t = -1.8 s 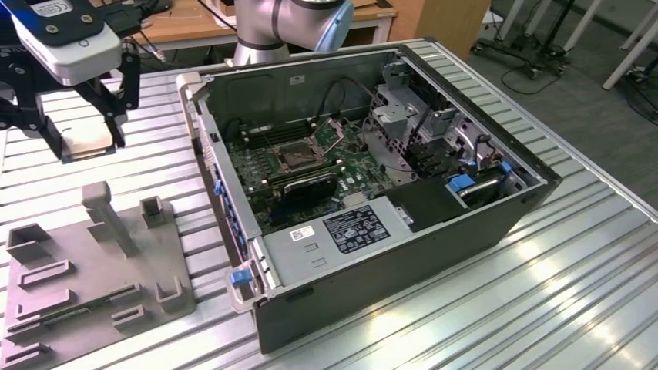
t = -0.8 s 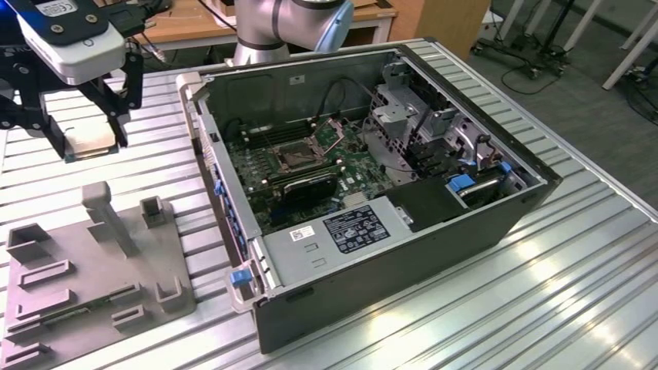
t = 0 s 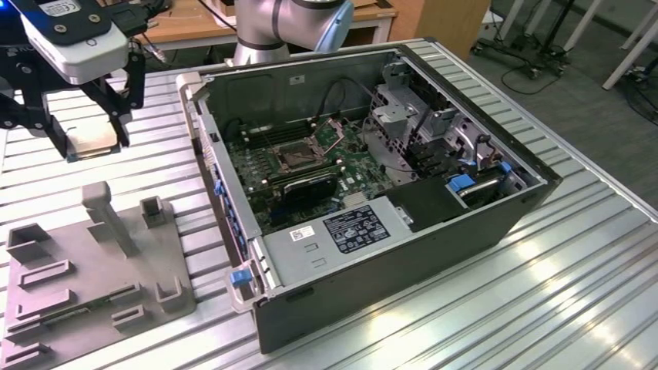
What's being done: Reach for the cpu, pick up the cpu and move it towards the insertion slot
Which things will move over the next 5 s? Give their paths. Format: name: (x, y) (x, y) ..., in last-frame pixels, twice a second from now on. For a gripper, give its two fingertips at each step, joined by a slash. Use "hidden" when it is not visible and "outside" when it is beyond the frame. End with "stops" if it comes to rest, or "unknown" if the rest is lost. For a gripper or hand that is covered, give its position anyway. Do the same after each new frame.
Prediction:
square CPU chip: (93, 142) (94, 141) (95, 141) (96, 141) (99, 141) (100, 141) (102, 140) (104, 139) (107, 138) stops
black two-finger gripper: (67, 156)/(126, 144) (68, 156)/(127, 144) (69, 155)/(128, 144) (71, 155)/(129, 144) (73, 155)/(131, 143) (75, 155)/(133, 143) (77, 155)/(135, 142) (79, 154)/(137, 142) (82, 154)/(139, 142) stops

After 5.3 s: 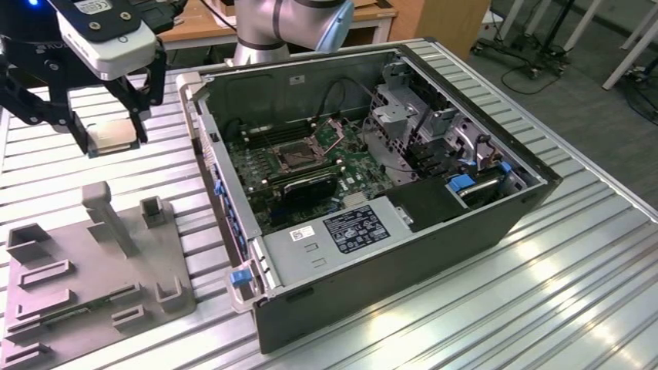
square CPU chip: (112, 138) (114, 137) (116, 137) (117, 137) (120, 136) (122, 135) (124, 135) (127, 134) (129, 134) stops
black two-finger gripper: (86, 152)/(144, 141) (88, 152)/(146, 140) (90, 151)/(148, 140) (93, 151)/(149, 140) (94, 150)/(151, 139) (97, 150)/(153, 139) (99, 150)/(156, 138) (102, 149)/(158, 138) (104, 149)/(160, 138) stops

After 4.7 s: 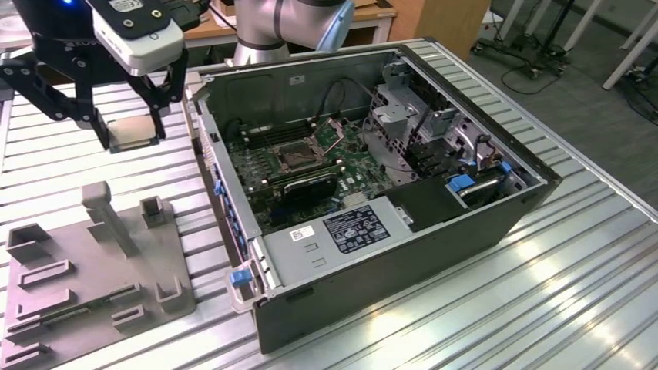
square CPU chip: (132, 134) (134, 133) (136, 133) (137, 132) (139, 132) (140, 132) (142, 132) (143, 131) stops
black two-finger gripper: (107, 148)/(162, 137) (109, 147)/(164, 137) (111, 147)/(166, 137) (113, 147)/(167, 136) (114, 146)/(169, 136) (115, 146)/(170, 136) (117, 146)/(171, 135) (119, 146)/(173, 135) stops

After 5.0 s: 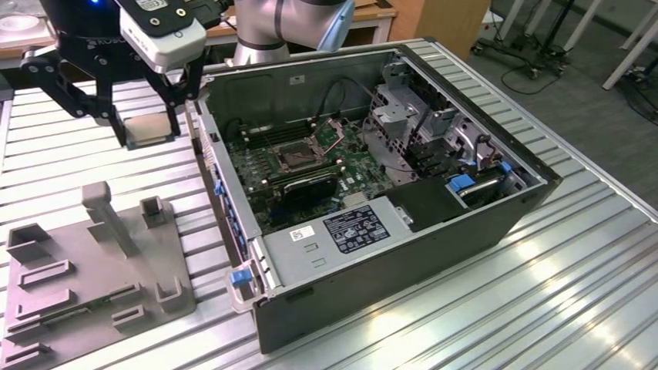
square CPU chip: (148, 131) (150, 130) (152, 130) (154, 129) (156, 129) (158, 128) (160, 128) (161, 127) stops
black two-finger gripper: (123, 145)/(177, 134) (126, 145)/(179, 133) (128, 144)/(181, 133) (130, 144)/(182, 133) (132, 143)/(185, 133) (134, 143)/(187, 132) (136, 143)/(188, 132) (138, 142)/(189, 132) stops

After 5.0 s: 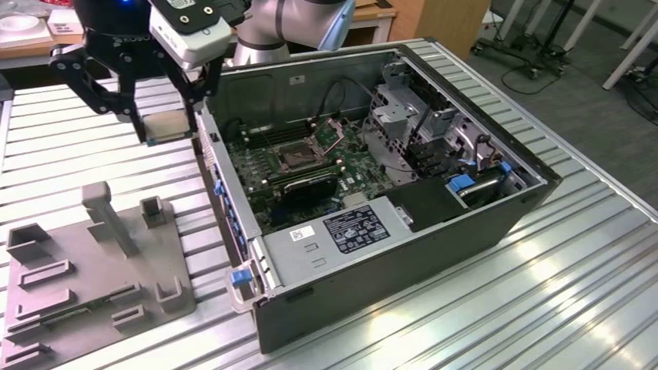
square CPU chip: (167, 126) (169, 126) (170, 126) (171, 125) (174, 125) (175, 125) (177, 124) (180, 124) (182, 123) stops
black two-finger gripper: (143, 141)/(194, 131) (145, 141)/(195, 131) (146, 140)/(197, 130) (148, 140)/(199, 129) (150, 140)/(200, 129) (152, 139)/(202, 129) (154, 139)/(204, 128) (157, 138)/(206, 128) (159, 138)/(209, 127) (162, 137)/(211, 127) (165, 137)/(213, 127)

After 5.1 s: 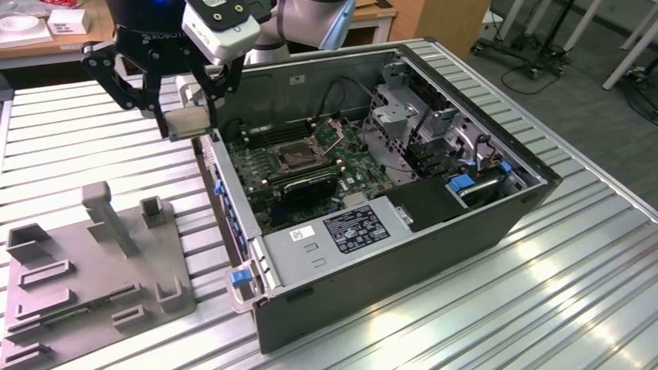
square CPU chip: (188, 122) (189, 122) (191, 122) (193, 122) (194, 121) (196, 121) (201, 120) stops
black two-finger gripper: (166, 137)/(214, 126) (167, 136)/(215, 126) (168, 136)/(216, 126) (170, 135)/(219, 125) (172, 135)/(220, 125) (173, 135)/(222, 125) (179, 134)/(226, 124) (181, 133)/(229, 123) stops

